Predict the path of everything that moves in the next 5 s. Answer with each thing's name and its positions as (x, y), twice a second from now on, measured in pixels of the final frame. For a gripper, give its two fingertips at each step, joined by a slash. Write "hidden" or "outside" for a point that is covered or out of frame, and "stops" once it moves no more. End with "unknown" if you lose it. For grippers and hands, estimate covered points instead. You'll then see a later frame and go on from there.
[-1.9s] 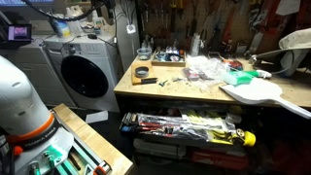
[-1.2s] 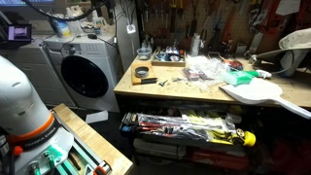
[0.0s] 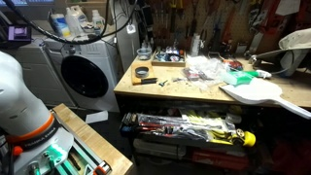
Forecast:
gripper: (151, 37)/(144, 34) (178, 56)/(173, 51) (185, 61)/(180, 55) (188, 61)/(183, 55) (210, 84)/(204, 74) (225, 107)/(220, 94) (243, 127)/(236, 110) (244, 126)/(237, 110) (241, 131)/(234, 115) (244, 139)/(237, 122) (243, 138)/(236, 122)

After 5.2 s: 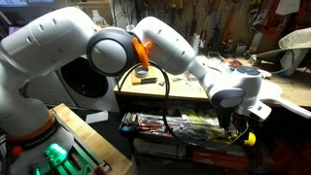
gripper: (241, 140)/(235, 124) (242, 143)/(236, 128) (241, 140)/(237, 130) (239, 141)/(235, 130) (241, 143)/(236, 130) (244, 147)/(236, 132) (244, 146)/(236, 132) (241, 146)/(234, 133) (238, 143)/(232, 133) (238, 142)/(232, 133) (238, 144)/(234, 138)

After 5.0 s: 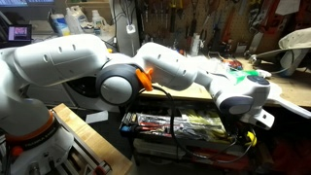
small black and yellow tape measure: hidden hidden hidden (247, 130) (245, 124) (242, 118) (234, 111) (220, 103) (200, 87) (178, 70) (173, 65)
gripper: (238, 144)/(234, 138) (239, 144)/(237, 140) (244, 141)/(242, 137) (251, 133)/(249, 129) (243, 129)/(240, 125) (240, 121)/(237, 118) (234, 113)/(230, 110) (219, 106)/(216, 103) (199, 88)/(196, 86) (177, 69)/(174, 68) (173, 68)/(170, 67)

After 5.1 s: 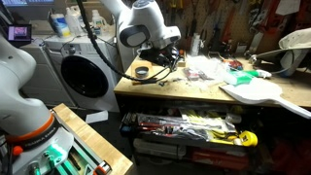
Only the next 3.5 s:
small black and yellow tape measure: (173, 65) (172, 64) (167, 63) (163, 67) (161, 70) stops
gripper: (173, 68)/(170, 67) (172, 66)/(168, 65) (169, 64)/(165, 63) (165, 69)/(162, 69) (163, 69)/(160, 69) (167, 69)/(157, 69) (171, 66)/(157, 66) (166, 65)/(152, 63)

